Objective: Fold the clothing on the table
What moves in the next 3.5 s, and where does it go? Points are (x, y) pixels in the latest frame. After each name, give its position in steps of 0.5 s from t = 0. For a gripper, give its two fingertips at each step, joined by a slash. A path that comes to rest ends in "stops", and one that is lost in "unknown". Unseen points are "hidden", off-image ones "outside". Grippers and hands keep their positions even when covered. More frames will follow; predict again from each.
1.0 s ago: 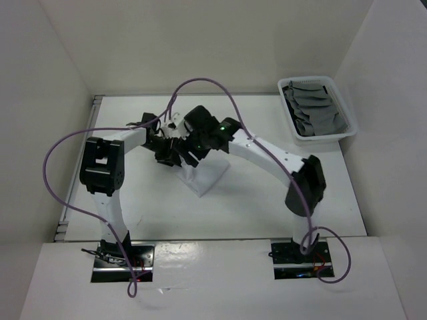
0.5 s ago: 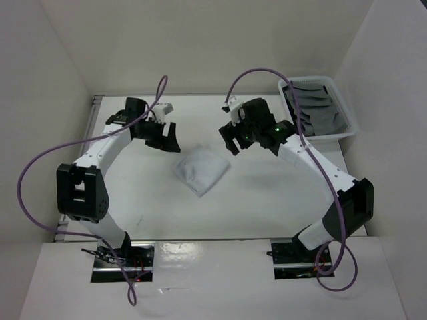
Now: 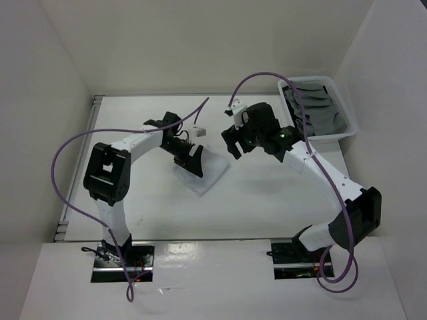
robot's left gripper: (194, 171)/(203, 176) (192, 173)/(202, 179) (202, 174)/(209, 181) (195, 176)/(205, 184) (186, 175)/(198, 182) (177, 175)/(190, 182) (130, 133)/(154, 140) (98, 154)/(126, 154)
robot's right gripper: (229, 149)/(243, 137) (229, 151)/(244, 139) (229, 152)/(244, 139) (231, 151)/(245, 139) (232, 150)/(247, 138) (240, 146)/(257, 134) (285, 139)/(310, 134) (313, 150)/(341, 153)

